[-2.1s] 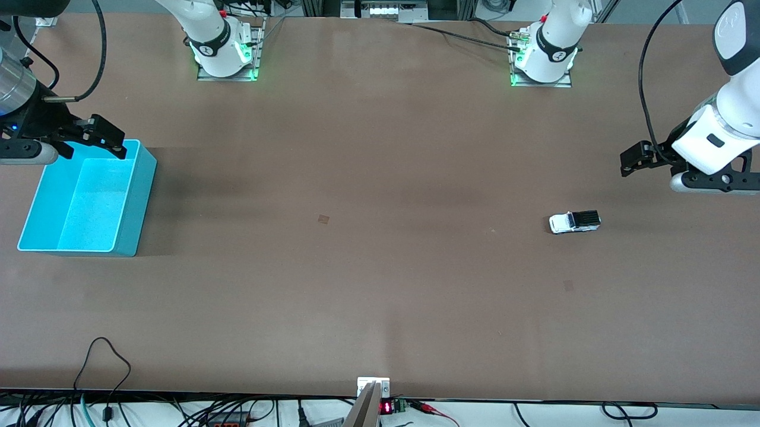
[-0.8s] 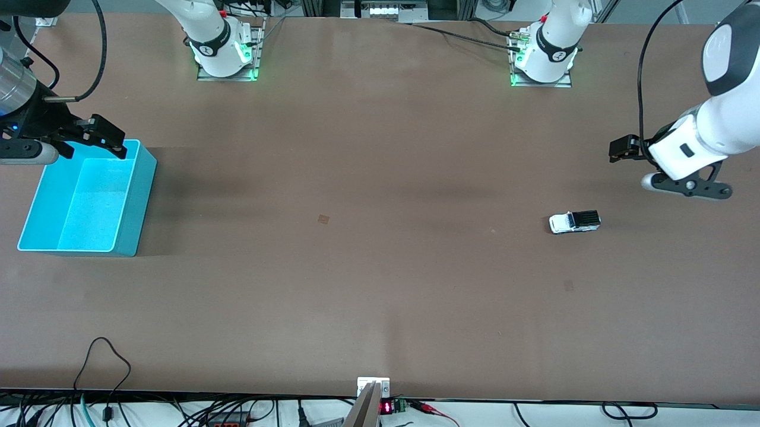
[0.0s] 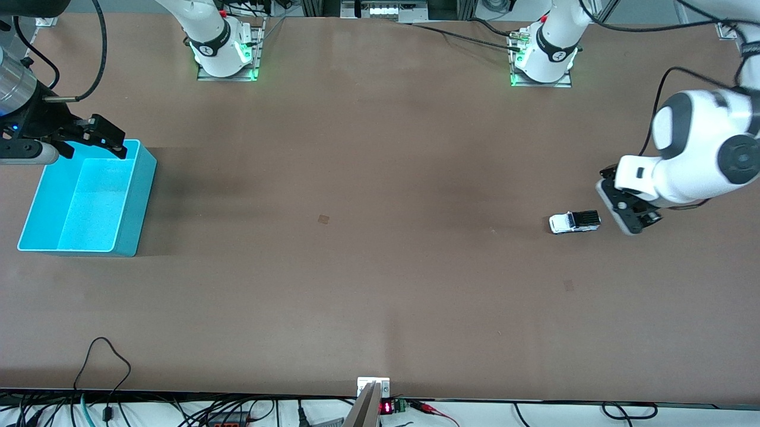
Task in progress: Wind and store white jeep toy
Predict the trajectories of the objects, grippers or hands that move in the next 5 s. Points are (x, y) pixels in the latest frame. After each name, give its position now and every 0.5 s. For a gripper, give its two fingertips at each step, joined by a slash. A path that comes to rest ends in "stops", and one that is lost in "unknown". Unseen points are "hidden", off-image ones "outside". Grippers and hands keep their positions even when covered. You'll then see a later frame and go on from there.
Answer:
white jeep toy: (575, 222) (575, 222) (575, 222) (575, 222) (574, 221) (573, 219) (574, 219) (585, 219) (606, 219) (627, 218) (637, 218)
robot's left gripper: (602, 186)/(622, 216) (586, 196)/(597, 226) (576, 202)/(584, 231) (575, 205)/(582, 234) (577, 208)/(582, 230) (576, 212)/(579, 228) (576, 212)/(578, 228) (589, 212)/(591, 227) (626, 212)/(629, 227) (636, 212)/(638, 228) (639, 212)/(642, 228)

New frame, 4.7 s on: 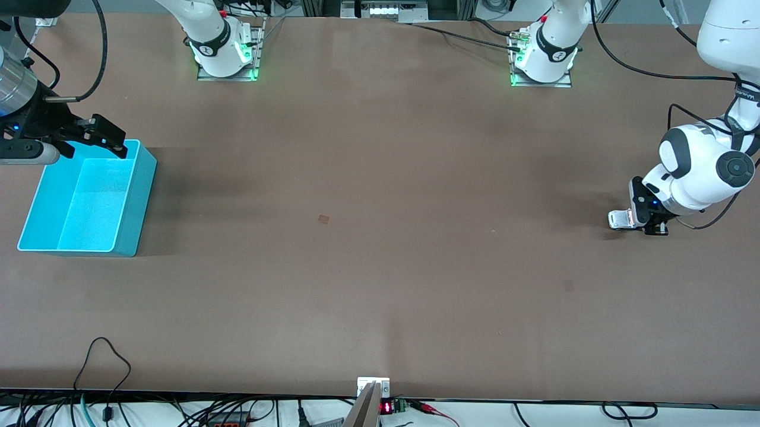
white jeep toy: (634, 218) (638, 218) (641, 218) (636, 218) (603, 218) (543, 216) (469, 215) (391, 213) (316, 210) (253, 208) (222, 207)
robot's left gripper: (637, 212)/(639, 228) (641, 212)/(644, 228) (643, 210)/(646, 228) (647, 203)/(652, 232) (665, 196)/(674, 227) (666, 193)/(685, 225) (628, 183)/(661, 206) (608, 194)/(651, 203) (632, 191)/(679, 188) (626, 180)/(673, 181) (624, 169)/(670, 171)
robot's right gripper: (74, 154)/(123, 154) (74, 154)/(123, 154) (75, 153)/(123, 154) (75, 153)/(123, 153) (74, 152)/(122, 152) (74, 152)/(122, 152) (75, 152)/(123, 152) (75, 152)/(123, 152) (76, 152)/(124, 152) (94, 153)/(139, 150) (121, 161)/(161, 147)

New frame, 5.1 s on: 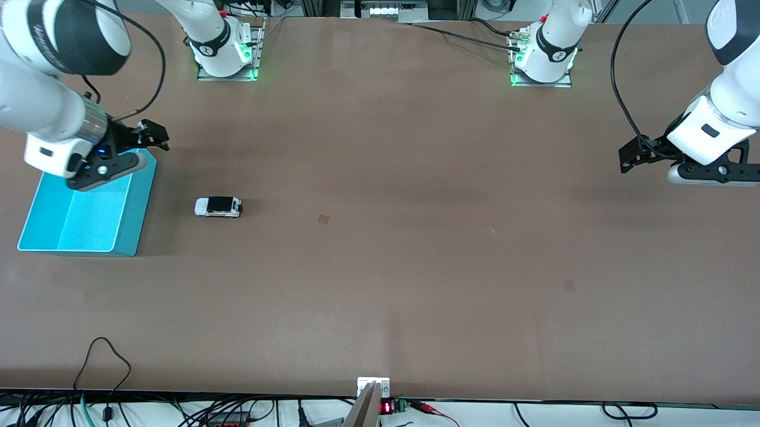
white jeep toy: (218, 206) (218, 206) (218, 206) (218, 206) (218, 207) (217, 209) (215, 211) (202, 211) (153, 209) (114, 200) (108, 189)
robot's right gripper: (126, 163)/(164, 147) (163, 185)/(188, 158) (187, 207)/(202, 178) (201, 222)/(214, 193) (208, 223)/(221, 195) (211, 222)/(223, 195) (214, 218)/(221, 203) (197, 219)/(207, 204) (142, 215)/(159, 205) (97, 206)/(117, 202) (73, 188)/(91, 188)

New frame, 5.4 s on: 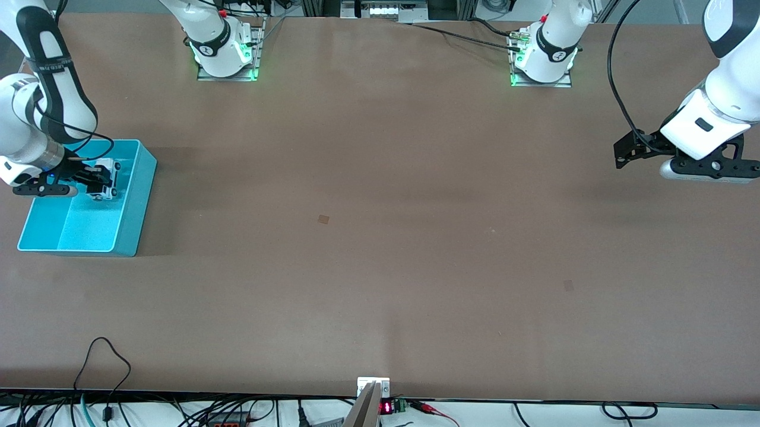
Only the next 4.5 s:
robot's right gripper: (92, 183)/(109, 184) (97, 184)/(114, 184) (78, 189)/(109, 189) (68, 190)/(104, 184) (70, 189)/(110, 180) (73, 181)/(116, 171) (74, 165)/(119, 158) (64, 163)/(113, 155) (58, 144)/(106, 145) (59, 147)/(107, 148)

